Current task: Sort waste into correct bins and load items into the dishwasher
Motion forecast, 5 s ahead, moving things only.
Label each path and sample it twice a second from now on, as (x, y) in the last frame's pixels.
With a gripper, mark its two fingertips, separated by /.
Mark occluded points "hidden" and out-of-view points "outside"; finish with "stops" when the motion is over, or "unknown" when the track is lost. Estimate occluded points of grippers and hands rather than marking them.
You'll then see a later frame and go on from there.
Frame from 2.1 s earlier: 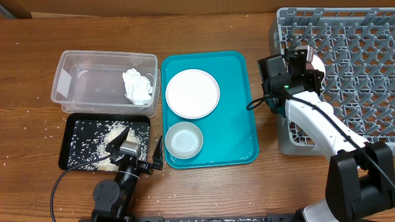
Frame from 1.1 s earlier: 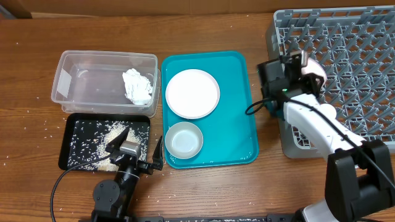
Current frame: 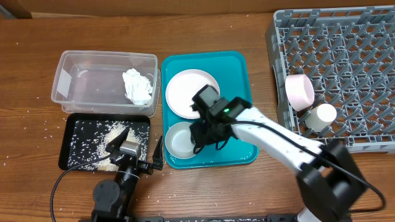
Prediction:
pale grey bowl: (184, 140) (187, 140) (199, 139) (257, 92) (315, 44) (315, 41) (300, 54) (293, 60) (293, 60) (293, 60) hidden
pale pink plate: (193, 94) (193, 94) (193, 94) (193, 94) (193, 94) (193, 94) (193, 94) (193, 94) (193, 96) (194, 107) (253, 56)
robot's right gripper: (193, 142)/(208, 138) (203, 140)/(207, 140) (220, 138)/(220, 138) (294, 38)/(295, 38) (338, 38)/(338, 38) (312, 44)/(313, 44) (282, 50)/(297, 43) (247, 71)/(265, 58) (214, 87)/(232, 87) (221, 108)/(221, 108) (277, 58)/(277, 58)

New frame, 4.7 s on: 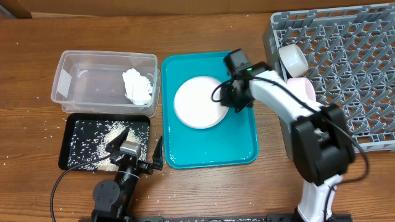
pale pink plate: (201, 102) (288, 25) (318, 41) (334, 53) (332, 58) (332, 61) stops
robot's right gripper: (229, 102)/(230, 102) (321, 44)/(321, 44) (362, 52)/(362, 52) (348, 59)/(348, 59) (350, 59)/(350, 59) (339, 58)/(347, 57) (284, 52)/(306, 48) (274, 98)/(319, 88) (279, 132)/(321, 115) (301, 97)/(344, 95) (287, 130)/(321, 125)

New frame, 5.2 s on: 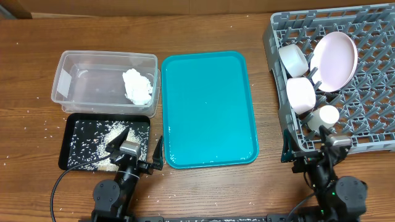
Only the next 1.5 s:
robot's right gripper: (285, 130)/(319, 126) (280, 127)/(311, 123) stops

